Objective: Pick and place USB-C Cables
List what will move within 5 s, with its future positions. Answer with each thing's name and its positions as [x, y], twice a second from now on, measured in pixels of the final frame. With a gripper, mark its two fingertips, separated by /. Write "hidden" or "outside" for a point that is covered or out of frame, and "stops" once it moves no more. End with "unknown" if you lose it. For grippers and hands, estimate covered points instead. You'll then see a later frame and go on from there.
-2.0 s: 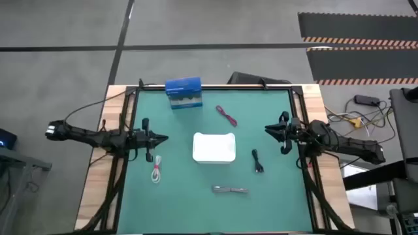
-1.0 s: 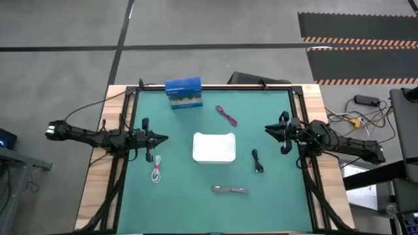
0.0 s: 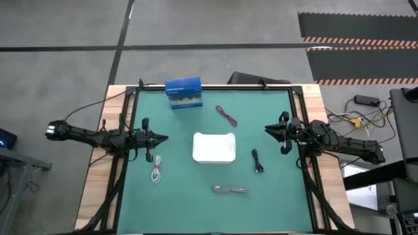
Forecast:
robot's left gripper: [169, 139]/[169, 139] [169, 139]/[169, 139] [163, 129]/[163, 129] [161, 129]/[161, 129] [176, 131]/[176, 131] [155, 168]/[155, 168] [153, 171]/[153, 171] [153, 165]/[158, 168] [155, 164]/[161, 167] stops
robot's right gripper: [265, 131]/[265, 129] [265, 131]/[265, 129] [266, 129]/[266, 128] [272, 124]/[272, 123] [276, 117]/[276, 115] [274, 117]/[274, 116] stops

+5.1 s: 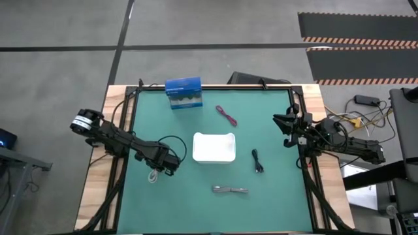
white coiled cable with red tie: [156, 170] [157, 169] [162, 170] [172, 168] [193, 164] [208, 155] [212, 148] [213, 143] stops
robot's left gripper: [158, 166]/[159, 166] [158, 165]/[159, 166] [163, 164]/[163, 165] [174, 163]/[175, 164] [197, 161]/[198, 162] [214, 150]/[215, 151] [220, 145]/[220, 146] [220, 142]/[220, 143] [222, 142]/[222, 143] [216, 144]/[216, 145] [218, 144]/[218, 145]

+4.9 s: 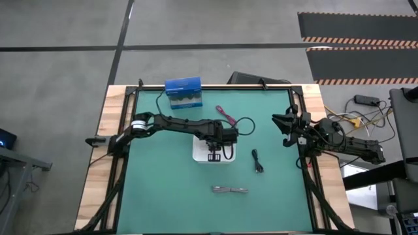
robot's left gripper: [217, 144]/[217, 145] [220, 144]/[220, 145] [220, 144]/[220, 145] [219, 144]/[219, 145] [218, 144]/[218, 145] [216, 145]/[216, 146] [216, 144]/[216, 147] [217, 142]/[218, 145] [221, 139]/[221, 142] [220, 146]/[219, 150] [211, 132]/[212, 136]
robot's right gripper: [271, 119]/[271, 117] [271, 119]/[271, 117] [271, 119]/[271, 117] [271, 119]/[271, 117] [271, 119]/[271, 117] [271, 119]/[271, 117] [271, 119]/[271, 117] [271, 119]/[271, 117] [270, 119]/[270, 118] [265, 123]/[266, 121] [263, 129]/[263, 128]

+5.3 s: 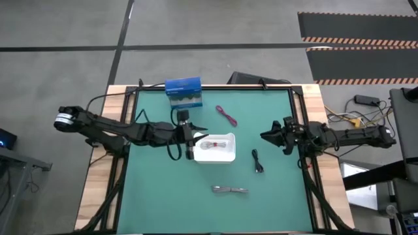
black coiled cable: [257, 161] [257, 161] [257, 161] [257, 161] [257, 161] [257, 161] [257, 161] [258, 161] [260, 158] [259, 151] [254, 142]
robot's left gripper: [208, 130]/[209, 133] [203, 123]/[204, 127] [202, 121]/[203, 124] [201, 122]/[202, 125] [198, 117]/[199, 121] [197, 116]/[198, 120] [197, 116]/[198, 120] [197, 116]/[198, 120] [197, 116]/[198, 120] [195, 117]/[196, 120] [187, 117]/[188, 121]
robot's right gripper: [259, 138]/[259, 137] [259, 145]/[259, 144] [262, 156]/[263, 155] [255, 166]/[257, 166] [252, 167]/[257, 164] [251, 165]/[257, 161] [251, 165]/[257, 161] [252, 164]/[255, 163] [254, 163]/[255, 162] [255, 154]/[255, 153] [249, 141]/[250, 140]

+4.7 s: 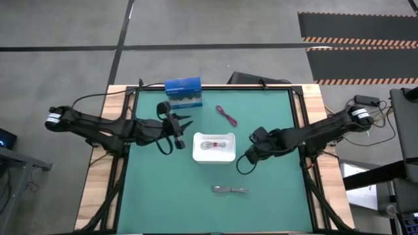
black coiled cable: [258, 146] [251, 139] [238, 138] [228, 138] [220, 136] [216, 137] [215, 140] [215, 143] [215, 147] [215, 150] [215, 153]
robot's right gripper: [254, 147]/[255, 147] [245, 139]/[246, 139] [233, 139]/[234, 138] [225, 141]/[225, 140] [217, 137]/[217, 136] [211, 139]/[211, 138] [210, 141]/[210, 140] [211, 143]/[212, 142] [213, 147]/[213, 146] [212, 152]/[212, 151] [214, 154]/[214, 153]

